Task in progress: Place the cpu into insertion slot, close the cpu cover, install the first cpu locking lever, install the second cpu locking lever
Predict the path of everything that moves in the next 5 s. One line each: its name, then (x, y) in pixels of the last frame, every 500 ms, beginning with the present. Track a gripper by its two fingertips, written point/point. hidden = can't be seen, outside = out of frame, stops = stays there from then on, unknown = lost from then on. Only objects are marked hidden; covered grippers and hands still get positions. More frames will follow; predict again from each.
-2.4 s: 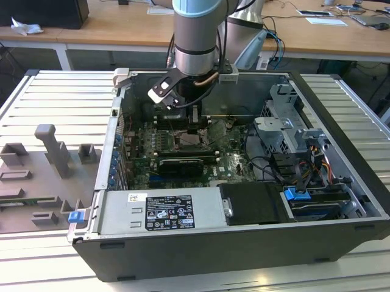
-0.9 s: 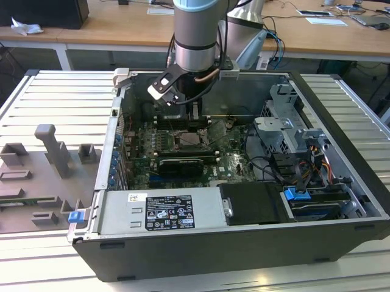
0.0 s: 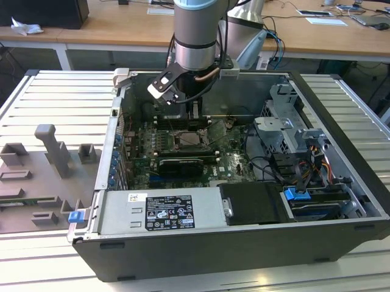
gripper: (193, 131)/(193, 131) (193, 131)/(193, 130) (193, 131)/(193, 130) (193, 130)/(193, 130) (193, 129)/(193, 129) (193, 128)/(193, 128) (193, 127)/(193, 127) (193, 126)/(193, 126) (193, 124)/(193, 124) stops

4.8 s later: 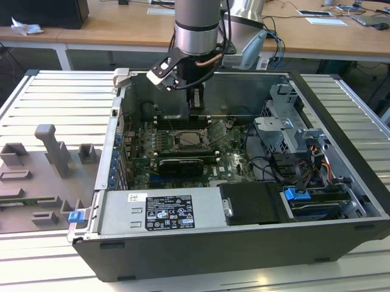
gripper: (193, 122)/(193, 122) (193, 121)/(193, 121) (194, 119)/(194, 119) (194, 117)/(194, 117) (194, 112)/(194, 112) (197, 112)/(197, 112) (201, 112)/(201, 112) (204, 112)/(204, 111) (207, 112)/(207, 111) (214, 112)/(214, 111) (217, 113)/(217, 113)

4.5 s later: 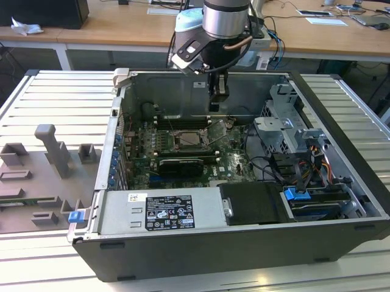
metal CPU socket cover: (214, 133) (214, 133) (214, 133) (214, 133) (214, 133) (214, 133) (213, 132) (212, 132) (210, 131) (208, 131) (206, 131)
gripper: (214, 112)/(214, 111) (217, 113)/(217, 113) (219, 118)/(219, 118) (226, 122)/(226, 122) (230, 125)/(230, 124) (233, 126)/(233, 126) (233, 129)/(233, 128) (228, 129)/(228, 129) (225, 129)/(225, 128) (222, 129)/(221, 129) (218, 129)/(218, 129)

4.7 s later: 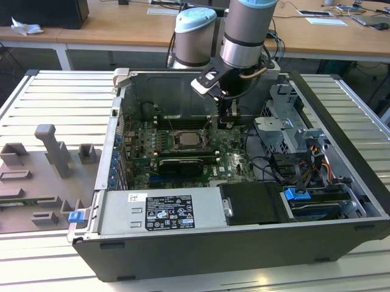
metal CPU socket cover: (207, 131) (205, 131) (203, 131) (199, 133) (190, 139) stops
gripper: (220, 129)/(220, 129) (216, 129)/(216, 129) (211, 129)/(211, 129) (205, 129)/(205, 129) (199, 132)/(199, 132) (195, 135)/(195, 134) (193, 135)/(193, 135) stops

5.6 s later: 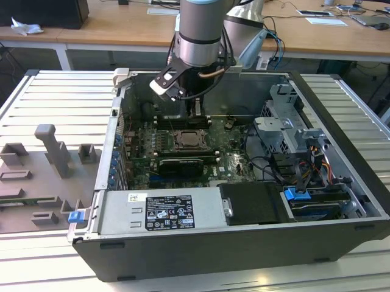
gripper: (191, 129)/(191, 129) (192, 124)/(192, 124) stops

